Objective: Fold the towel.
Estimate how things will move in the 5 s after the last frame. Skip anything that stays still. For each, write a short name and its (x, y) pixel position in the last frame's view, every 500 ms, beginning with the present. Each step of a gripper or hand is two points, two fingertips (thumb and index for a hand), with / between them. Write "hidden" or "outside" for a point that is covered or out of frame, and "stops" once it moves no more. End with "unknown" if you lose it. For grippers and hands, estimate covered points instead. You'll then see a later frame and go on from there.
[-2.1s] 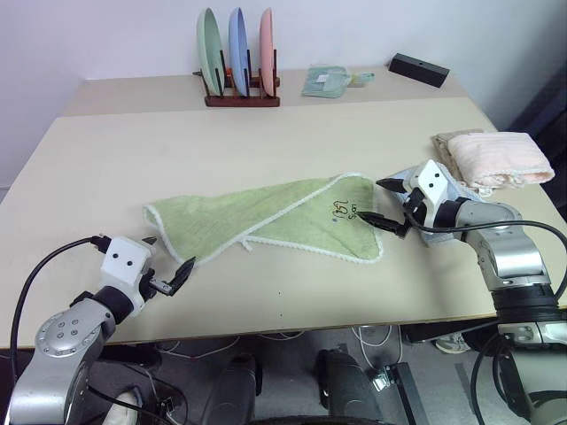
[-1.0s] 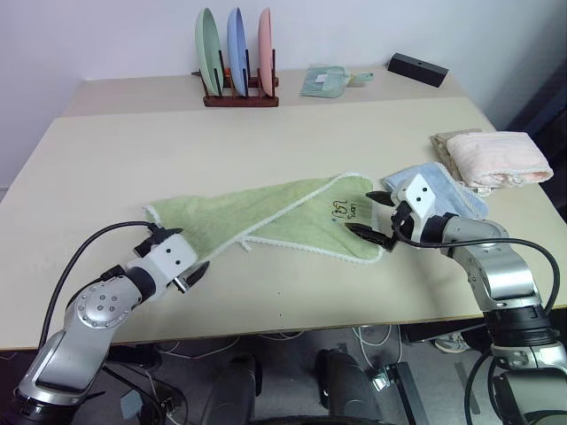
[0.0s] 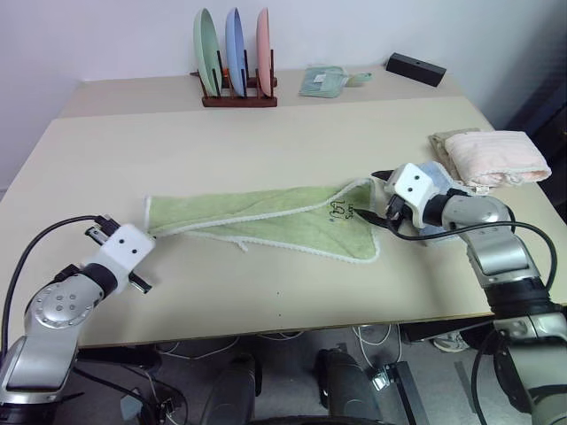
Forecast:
green towel with white trim: (274, 218) (272, 220) (270, 222) (215, 107) (237, 169) (251, 234) (249, 226) (251, 224) (251, 224) (251, 224) (257, 223)
left gripper: (153, 236)/(156, 239) (148, 245)/(151, 248) (144, 255)/(147, 258) (66, 87)/(69, 90) (97, 198)/(100, 201) (119, 263)/(123, 266) (124, 221)/(131, 226) (119, 213)/(140, 227) (117, 199)/(149, 213) (234, 220)/(255, 247) (268, 234)/(288, 263)
right gripper: (370, 174)/(353, 209) (360, 175)/(351, 197) (348, 177)/(350, 182) (370, 49)/(371, 56) (379, 152)/(377, 159) (382, 218)/(379, 225) (360, 187)/(357, 195) (365, 180)/(356, 201) (392, 182)/(374, 210) (354, 232)/(358, 240) (355, 208)/(357, 214)

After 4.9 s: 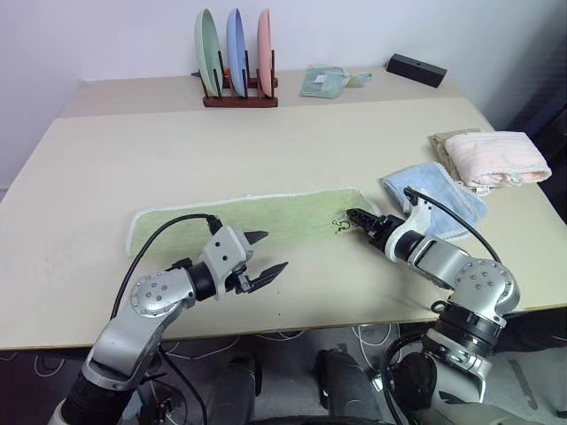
green towel with white trim: (251, 224) (284, 217) (270, 220) (268, 223) (266, 224) (265, 225) (264, 225) (262, 226) (268, 225) (268, 224) (252, 224)
left gripper: (269, 233)/(289, 262) (263, 237)/(283, 266) (263, 228)/(283, 257) (260, 239)/(281, 267) (243, 239)/(268, 261) (227, 240)/(255, 255) (207, 251)/(237, 254) (182, 272)/(212, 257) (192, 243)/(200, 238) (191, 236)/(196, 233) (194, 225)/(199, 224)
right gripper: (346, 211)/(349, 217) (387, 196)/(387, 201) (324, 214)/(326, 219) (303, 225)/(298, 233) (302, 220)/(298, 226) (301, 216)/(299, 220) (297, 205)/(292, 222) (292, 189)/(279, 229) (283, 192)/(272, 234) (282, 196)/(271, 239) (287, 198)/(276, 240)
human hand: outside outside (521, 116)/(524, 123) (512, 117)/(516, 124) (510, 116)/(514, 122) (507, 114)/(512, 121) (505, 112)/(509, 118) (501, 109)/(505, 115) (511, 116)/(515, 122) stops

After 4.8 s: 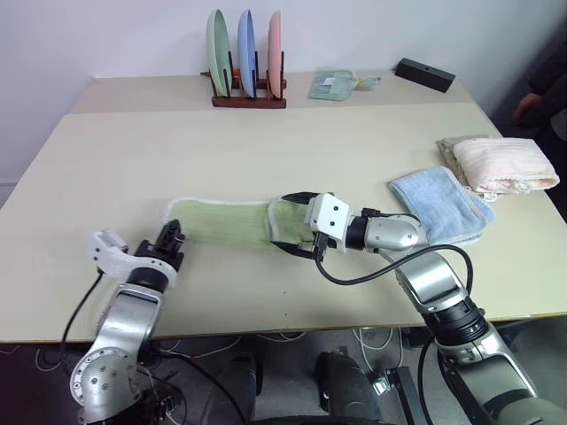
green towel with white trim: (252, 223) (251, 225) (250, 227) (248, 227) (246, 229) (245, 230) (229, 217) (204, 197) (119, 174) (78, 218) (60, 236)
left gripper: (173, 221)/(177, 220) (227, 230)/(231, 230) (269, 235)/(278, 240) (220, 215)/(237, 222) (210, 217)/(222, 220) (180, 217)/(205, 217) (154, 205)/(181, 204) (160, 194)/(175, 192) (100, 176)/(104, 174) (47, 235)/(51, 231) (100, 227)/(127, 234)
right gripper: (281, 197)/(270, 241) (297, 200)/(284, 239) (310, 202)/(294, 238) (301, 196)/(294, 214) (279, 213)/(278, 218) (284, 209)/(275, 227) (292, 199)/(279, 231) (289, 203)/(277, 240) (288, 205)/(276, 247) (290, 206)/(279, 248) (321, 189)/(304, 225)
human hand: (513, 119)/(516, 125) (508, 116)/(512, 122) (505, 113)/(508, 119) (507, 114)/(510, 120) (506, 113)/(509, 119) (503, 112)/(507, 118) (503, 112)/(507, 118) (504, 113)/(508, 119) (506, 112)/(509, 119) (506, 116)/(509, 122) (504, 120)/(507, 126)

